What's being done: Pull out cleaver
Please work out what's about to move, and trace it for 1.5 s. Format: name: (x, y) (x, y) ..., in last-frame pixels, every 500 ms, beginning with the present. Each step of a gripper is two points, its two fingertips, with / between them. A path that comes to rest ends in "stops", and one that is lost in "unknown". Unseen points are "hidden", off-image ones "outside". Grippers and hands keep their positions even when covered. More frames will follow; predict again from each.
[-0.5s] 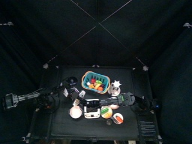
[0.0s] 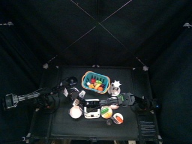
right gripper: (71, 96)/(73, 94) (72, 96)/(73, 94) (74, 96)/(75, 95) (76, 96)/(77, 95)

